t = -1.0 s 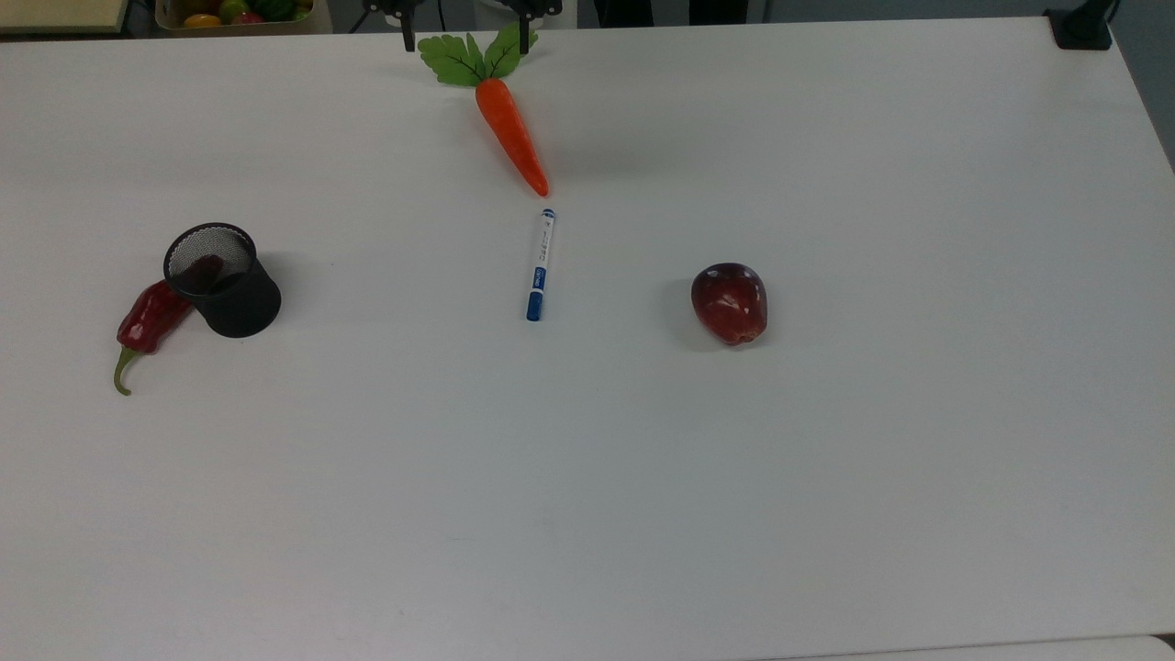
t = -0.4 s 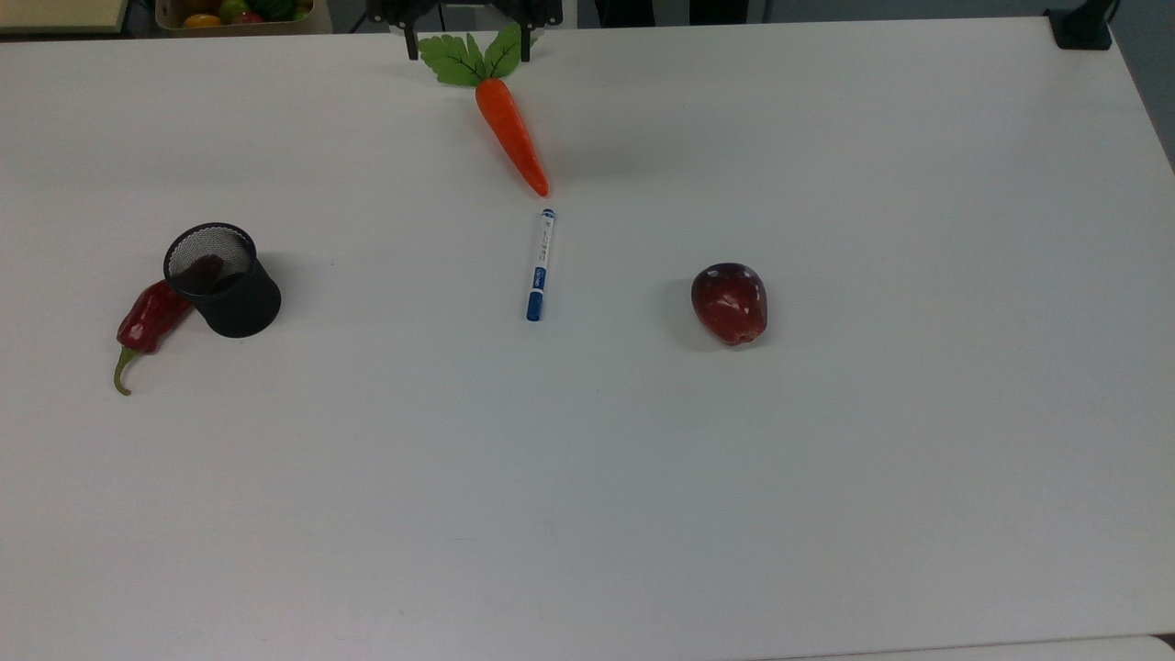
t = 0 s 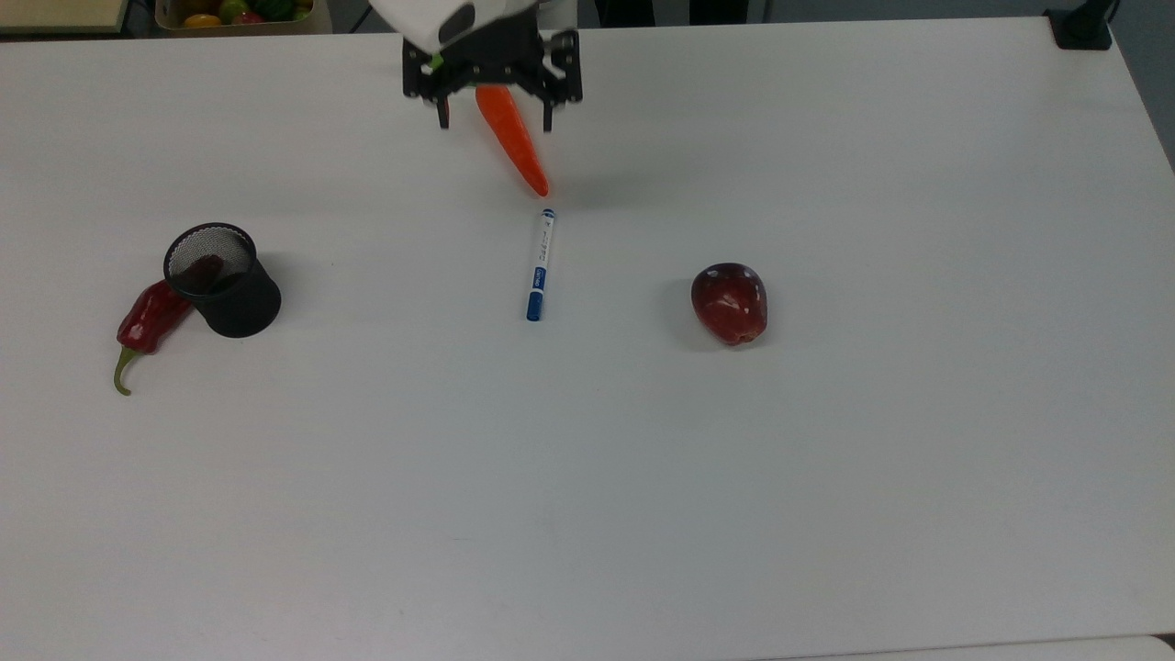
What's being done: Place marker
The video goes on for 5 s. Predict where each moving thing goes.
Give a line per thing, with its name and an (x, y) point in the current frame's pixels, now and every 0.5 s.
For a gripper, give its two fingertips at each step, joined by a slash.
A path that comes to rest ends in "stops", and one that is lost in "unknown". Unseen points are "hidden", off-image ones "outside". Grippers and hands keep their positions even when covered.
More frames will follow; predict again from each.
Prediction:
blue and white marker: (542, 264) (542, 264) (542, 264) (542, 264) (542, 266) (550, 268) (548, 236) (403, 227) (250, 251) (183, 283) (176, 287)
gripper: (451, 127)/(544, 130) (480, 202)/(562, 211) (496, 263)/(561, 272) (524, 284)/(557, 288) (537, 287)/(551, 288) (541, 293)/(556, 295) (541, 251)/(558, 254) (393, 232)/(410, 238) (220, 254)/(237, 262) (164, 291)/(180, 298) (153, 291)/(168, 299)

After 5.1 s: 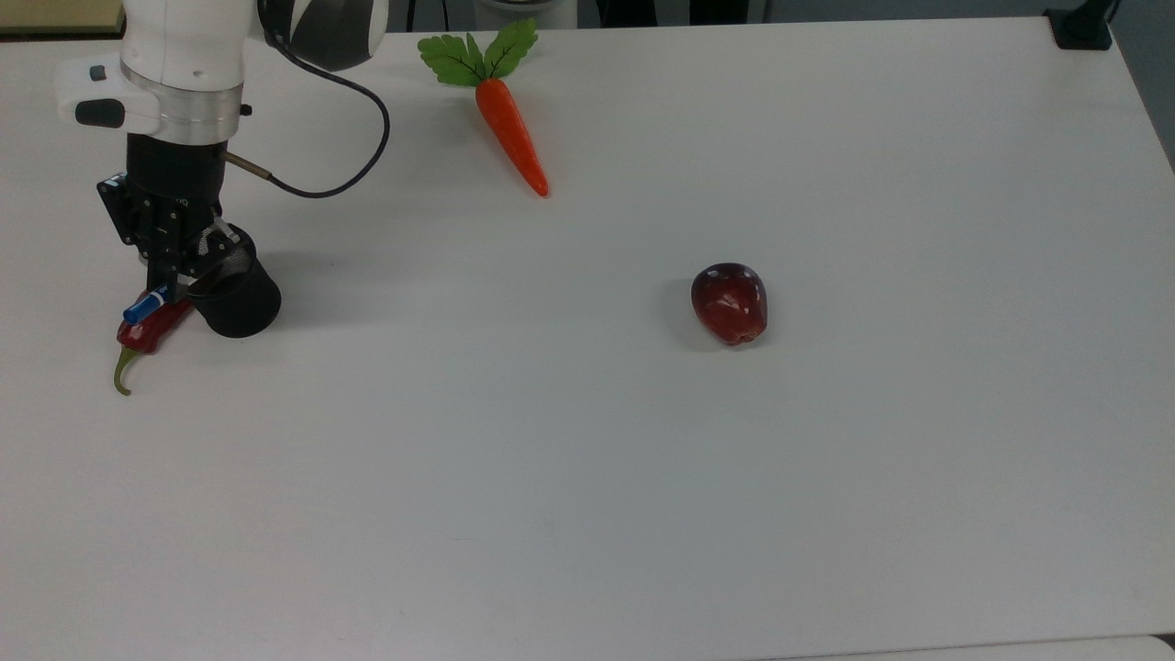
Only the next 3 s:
blue and white marker: (176, 286) (218, 281) stops
gripper: (159, 291)/(174, 299) (143, 276)/(201, 305) (201, 289)/(290, 323) (358, 264)/(455, 287) (402, 149)/(503, 170) (389, 42)/(488, 56) unknown

